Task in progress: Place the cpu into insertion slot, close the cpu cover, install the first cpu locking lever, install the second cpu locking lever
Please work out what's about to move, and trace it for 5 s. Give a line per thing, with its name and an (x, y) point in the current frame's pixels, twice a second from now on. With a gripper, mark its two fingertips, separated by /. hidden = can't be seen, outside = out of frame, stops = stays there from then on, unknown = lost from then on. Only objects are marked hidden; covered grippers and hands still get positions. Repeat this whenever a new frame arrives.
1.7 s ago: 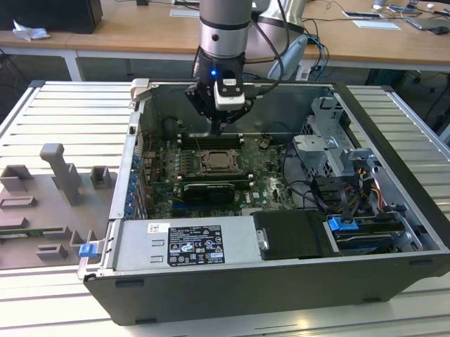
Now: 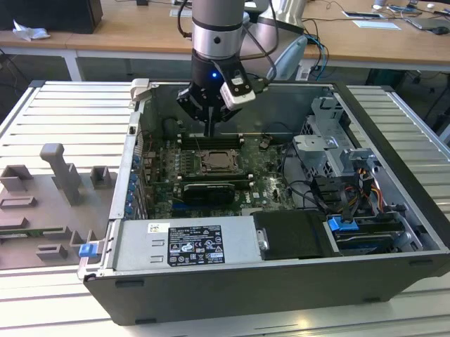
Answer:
first metal CPU locking lever: (198, 143) (198, 143) (198, 143) (198, 143) (198, 143) (198, 143) (198, 142) (202, 142) (209, 143) (215, 144) (215, 144)
gripper: (211, 136)/(207, 136) (204, 136)/(200, 136) (198, 136)/(198, 136) (192, 137)/(192, 137) (190, 139)/(190, 139) (186, 138)/(185, 138) (190, 134)/(189, 134) (200, 134)/(200, 134) (210, 134)/(210, 134) stops

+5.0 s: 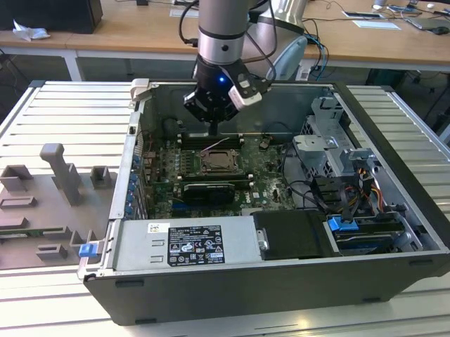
gripper: (213, 135)/(213, 135) (213, 136)/(213, 136) (215, 137)/(215, 137) (216, 138)/(216, 138) (217, 139)/(217, 139) (218, 140)/(218, 140) (221, 140)/(221, 140) (222, 143)/(222, 143) (223, 145)/(223, 145) stops

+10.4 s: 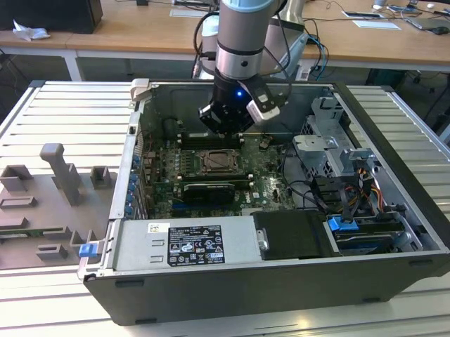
gripper: (226, 146)/(226, 146) (229, 159)/(228, 159) (229, 165)/(229, 165) (217, 168)/(217, 168) (208, 171)/(208, 171) (206, 172)/(206, 172) (205, 174)/(205, 174) (203, 173)/(202, 173) stops

